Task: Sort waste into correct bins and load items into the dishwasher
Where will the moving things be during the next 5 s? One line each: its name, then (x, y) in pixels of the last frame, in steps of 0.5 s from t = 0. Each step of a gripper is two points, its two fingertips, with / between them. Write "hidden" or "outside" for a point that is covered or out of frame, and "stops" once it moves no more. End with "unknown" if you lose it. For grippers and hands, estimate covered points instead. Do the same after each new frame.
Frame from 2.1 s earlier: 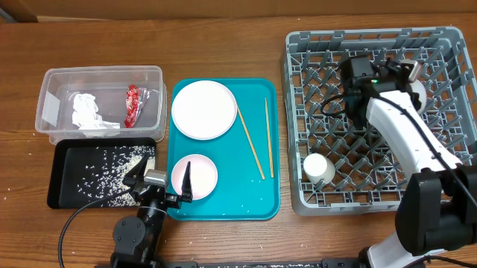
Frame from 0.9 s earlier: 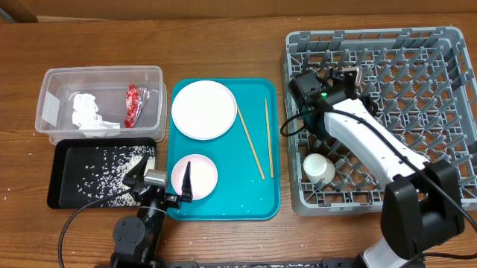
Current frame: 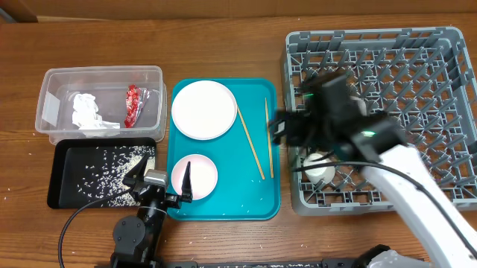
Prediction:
small pink bowl: (195, 176) (195, 176) (254, 143) (404, 61) (445, 75) (416, 83) (396, 87) (386, 93) (379, 97) stops
pale pink plate: (204, 109) (204, 109) (204, 109) (204, 109) (204, 109) (204, 109) (204, 109) (204, 109) (204, 109) (204, 113) (220, 117)
robot's right gripper: (265, 131)/(298, 132) (209, 181)/(228, 179) (263, 146)/(263, 146) (442, 94)/(442, 94) (455, 94)/(455, 94) (427, 97)/(427, 97) (372, 102)/(391, 102) (242, 113)/(262, 112) (224, 124)/(238, 128) (228, 134)/(231, 135) (238, 134)/(238, 134)

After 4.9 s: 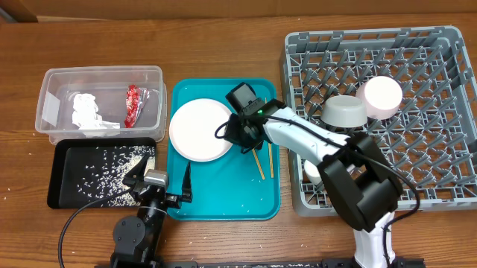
pale pink plate: (201, 130) (297, 65) (362, 24) (355, 29) (358, 36) (363, 46) (368, 57) (372, 65) (369, 60) (364, 48) (351, 49)
robot's right gripper: (235, 139)/(235, 139) (311, 79)/(311, 79) (407, 39)/(407, 39) (384, 51)/(384, 51) (366, 61)/(385, 64) (305, 79)/(327, 78) (404, 67)/(420, 81) (398, 85)/(398, 85) (437, 59)/(437, 60) (392, 40)/(392, 40) (366, 58)/(367, 58)

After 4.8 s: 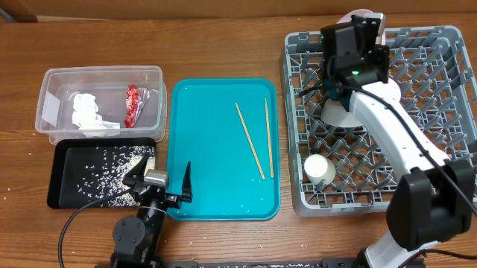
pale pink plate: (360, 42) (338, 60) (330, 62) stops
wooden chopstick: (250, 141) (250, 141) (250, 141) (251, 140) (251, 139) (289, 74) hidden hidden hidden hidden hidden
wooden chopstick: (269, 138) (269, 138) (269, 138) (269, 138) (269, 138) (269, 138) (269, 138) (269, 138) (276, 113) (285, 82) (299, 103)
robot's right gripper: (382, 55)/(383, 55) (349, 60)/(367, 59) (270, 103)/(288, 98) (257, 157)/(270, 153) (262, 159)/(263, 159) (297, 98)/(297, 98) (283, 123)/(301, 120) (256, 150)/(270, 143) (266, 154)/(269, 153) (263, 117)/(263, 117) (289, 107)/(308, 103)

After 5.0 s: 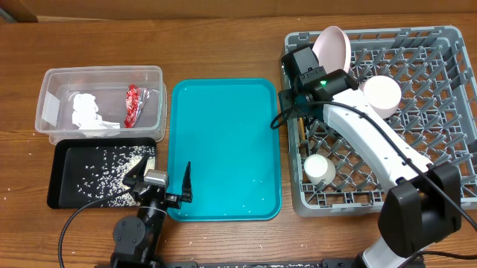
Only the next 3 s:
robot's right gripper: (289, 107)/(308, 103) (270, 113)/(309, 103) (318, 113)/(366, 92) (329, 140)/(371, 124) (324, 161)/(363, 146) stops

